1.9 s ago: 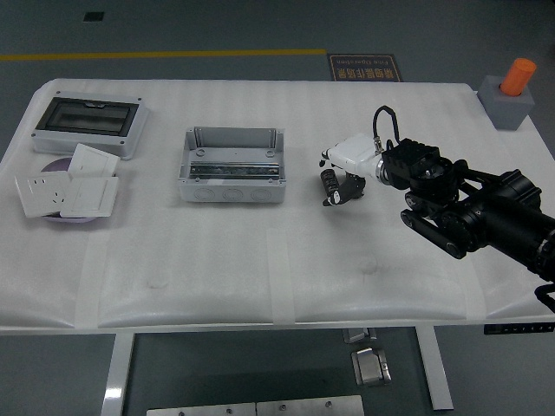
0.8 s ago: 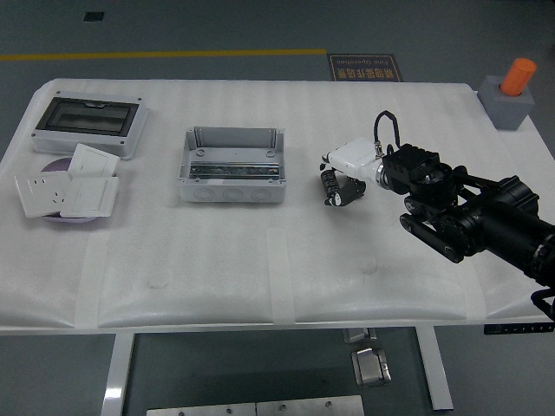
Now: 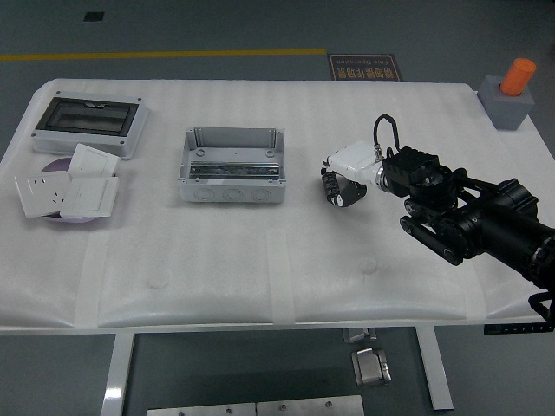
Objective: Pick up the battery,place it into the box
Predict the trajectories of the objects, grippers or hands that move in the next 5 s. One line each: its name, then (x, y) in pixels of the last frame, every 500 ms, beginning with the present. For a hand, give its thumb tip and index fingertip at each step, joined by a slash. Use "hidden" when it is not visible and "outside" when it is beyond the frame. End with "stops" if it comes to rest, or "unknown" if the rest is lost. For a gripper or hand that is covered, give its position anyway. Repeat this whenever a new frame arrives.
dark cylindrical battery: (330, 185) (329, 188) (321, 173) (295, 154) (263, 139) (252, 145) (249, 171) (247, 181) stops
white and black robot hand: (329, 201)/(323, 172) (328, 202)/(321, 176) (325, 186)/(317, 158) (301, 169)/(292, 137) (269, 155)/(262, 121) (264, 158)/(260, 122) (294, 175)/(292, 127) (337, 187)/(335, 139) (357, 196)/(358, 150) (352, 201)/(354, 155) (355, 201)/(353, 161)

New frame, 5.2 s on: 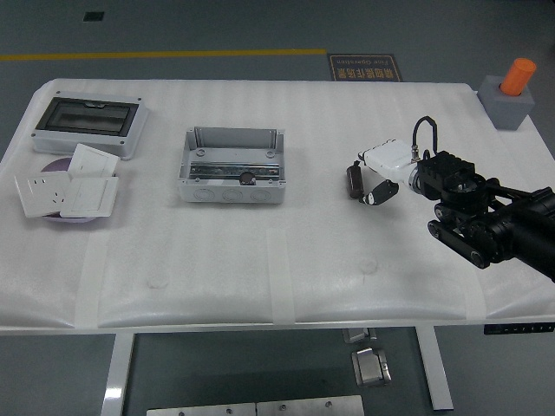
dark cylindrical battery: (355, 182) (352, 180) (347, 176) (326, 153) (264, 124) (241, 144) (251, 147) (257, 150) stops
white and black robot hand: (359, 199)/(356, 164) (359, 195)/(350, 163) (354, 191)/(345, 158) (332, 172)/(326, 134) (270, 146)/(265, 101) (248, 163)/(241, 123) (264, 163)/(264, 116) (283, 159)/(295, 100) (350, 135)/(374, 78) (427, 105)/(465, 57) (453, 92)/(493, 50)

